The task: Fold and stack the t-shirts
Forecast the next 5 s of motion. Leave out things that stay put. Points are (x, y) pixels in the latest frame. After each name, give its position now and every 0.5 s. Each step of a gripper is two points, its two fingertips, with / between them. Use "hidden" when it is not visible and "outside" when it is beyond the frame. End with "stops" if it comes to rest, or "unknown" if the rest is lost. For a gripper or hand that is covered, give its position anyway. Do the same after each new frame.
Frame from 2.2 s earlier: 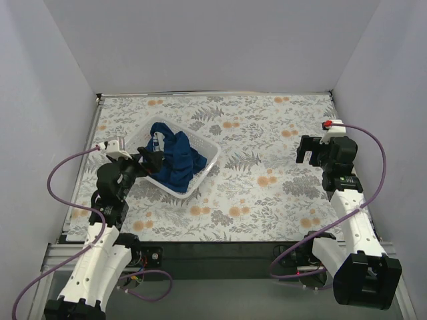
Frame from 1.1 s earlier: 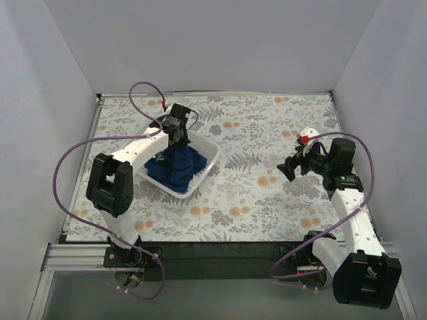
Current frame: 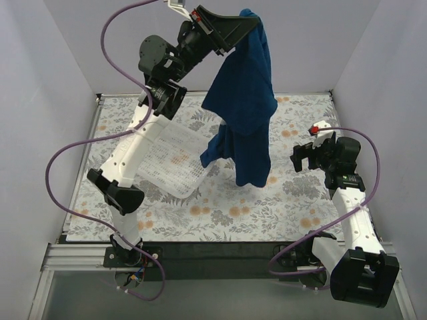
blue printed t-shirt: (244, 103) (248, 103) (248, 154) (242, 166) stops
white plastic basket: (171, 156) (171, 156) (171, 156) (171, 156) (162, 154) (141, 148) (118, 125) (117, 115) stops
robot's left gripper: (257, 17)/(258, 17) (269, 19)/(269, 19) (240, 112)/(258, 110) (194, 137)/(217, 139) (187, 136)/(204, 123) (184, 144)/(187, 142) (154, 143)/(158, 144) (144, 123)/(148, 124) (144, 111)/(161, 113) (191, 152)/(208, 158) (239, 157)/(250, 174)
robot's right gripper: (292, 156)/(314, 147) (296, 154)/(319, 146) (299, 153)/(323, 147) (290, 158)/(311, 148) (288, 160)/(308, 149) (288, 160)/(308, 150) (288, 160)/(307, 150) (286, 160)/(306, 150) (280, 166)/(296, 153) (262, 181)/(273, 172) (268, 176)/(269, 175)

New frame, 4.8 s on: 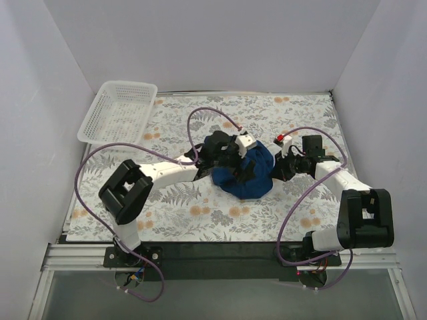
blue printed t-shirt: (242, 166) (238, 171) (234, 175) (230, 180) (227, 185) (223, 189) (219, 194) (215, 203) (213, 212) (218, 207) (228, 196)
robot's left gripper: (245, 160)/(256, 176) (251, 163)/(253, 164) (247, 165)/(254, 170) (241, 169)/(255, 176) (248, 166)/(250, 166) (232, 124)/(234, 125) (209, 123)/(211, 124) (206, 137)/(208, 137) (186, 164)/(188, 164) (177, 173)/(179, 172) (179, 175)/(181, 175)
robot's right gripper: (269, 175)/(270, 175) (270, 172)/(270, 171) (272, 168)/(272, 168) (272, 170)/(273, 170) (275, 169)/(276, 169) (302, 113)/(302, 112) (331, 84)/(332, 83) (270, 137)/(270, 137) (242, 191)/(245, 179) (237, 207)/(238, 203) (264, 168)/(264, 167)

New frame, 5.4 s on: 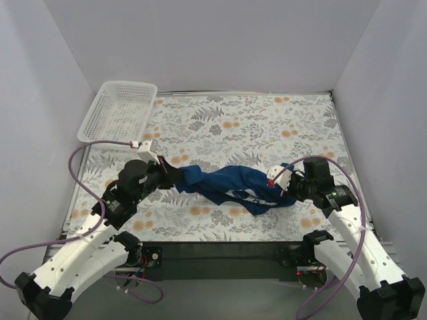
blue printed t-shirt: (235, 188) (227, 150) (234, 190) (233, 202) (225, 196) (221, 192) (234, 206) (233, 199) (232, 191) (221, 134) (230, 161)
robot's left gripper: (181, 168)/(183, 168) (146, 91)/(148, 92) (194, 172)/(196, 172) (190, 188)/(191, 188) (186, 184)/(188, 184) (178, 173)/(179, 173) (180, 182)/(181, 182) (180, 182)/(181, 182) (173, 175)/(175, 175) (143, 102)/(145, 103) (124, 99)/(126, 101)
robot's right gripper: (286, 186)/(287, 185) (294, 119)/(294, 118) (273, 210)/(275, 194) (258, 201)/(261, 186) (253, 191)/(253, 190) (254, 207)/(254, 206) (256, 210)/(254, 194) (244, 218)/(242, 206) (246, 191)/(246, 190) (293, 88)/(293, 87) (360, 104)/(361, 103)

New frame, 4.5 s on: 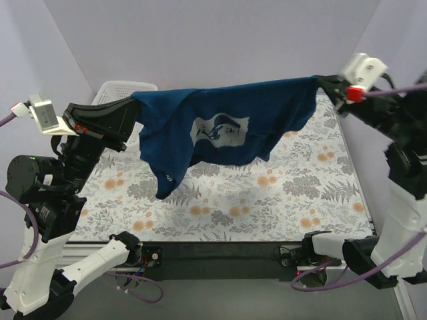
blue printed t-shirt: (220, 130) (231, 163) (238, 186) (233, 168) (232, 160) (232, 160) (234, 160) (235, 160) (235, 161) (237, 166) (240, 171)
robot's left gripper: (139, 92)/(141, 94) (131, 100)/(132, 103) (200, 133)/(202, 133) (197, 93)/(211, 89) (182, 126)/(201, 123) (168, 159)/(186, 157) (168, 169)/(185, 166) (172, 182)/(188, 178) (172, 192)/(186, 186) (180, 196)/(182, 195) (177, 189)/(178, 188)
robot's right gripper: (313, 76)/(314, 75) (343, 94)/(344, 93) (287, 147)/(287, 146) (291, 117)/(301, 113) (257, 156)/(265, 150) (261, 151)/(262, 151) (310, 140)/(319, 140) (278, 167)/(286, 155) (254, 214)/(247, 197) (255, 211)/(254, 209) (282, 204)/(282, 203)

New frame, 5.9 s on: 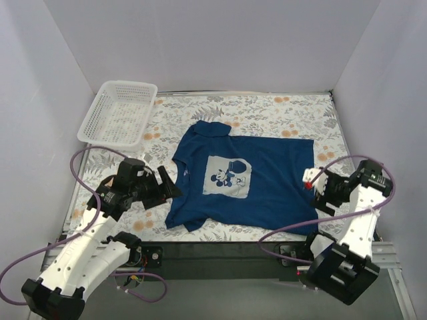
robot's left gripper: (166, 199)/(182, 191) (191, 142)/(206, 140) (192, 131)/(202, 129) (198, 128)/(200, 128) (191, 128)/(196, 125) (193, 126)/(198, 124) (194, 128)/(198, 126) (195, 129)/(198, 127) (197, 127)/(199, 126) stops
robot's right gripper: (314, 203)/(319, 185) (299, 150)/(309, 146) (303, 141)/(314, 140) (304, 139)/(315, 139) (305, 139)/(316, 139) (305, 140)/(316, 139) (305, 140)/(316, 139) (305, 140)/(317, 140) (309, 141)/(321, 142) (310, 141)/(316, 142) (309, 144)/(314, 145)

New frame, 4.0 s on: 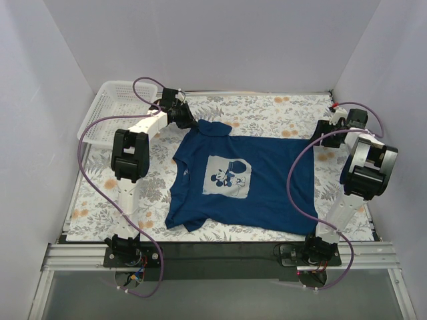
blue printed t-shirt: (244, 180) (244, 180) (244, 180) (244, 179) (244, 158) (241, 110) (242, 109) (244, 120) (246, 131) (241, 122) (232, 127)
robot's left gripper: (197, 126)/(199, 125) (197, 125)/(199, 125) (197, 125)/(198, 124) (195, 120)/(196, 119) (176, 104)/(178, 103) (144, 49)/(146, 48) (49, 22)/(51, 23) (134, 45)/(135, 46) (164, 74)/(166, 73) (136, 33)/(138, 31) (96, 23)/(97, 22)
robot's right gripper: (309, 142)/(320, 143) (310, 142)/(315, 143) (309, 144)/(313, 145) (315, 136)/(315, 136) (316, 125)/(316, 125) (352, 66)/(353, 66) (418, 46)/(420, 45) (349, 62)/(350, 61) (344, 96)/(345, 96) (352, 77)/(353, 77) (380, 50)/(382, 50)

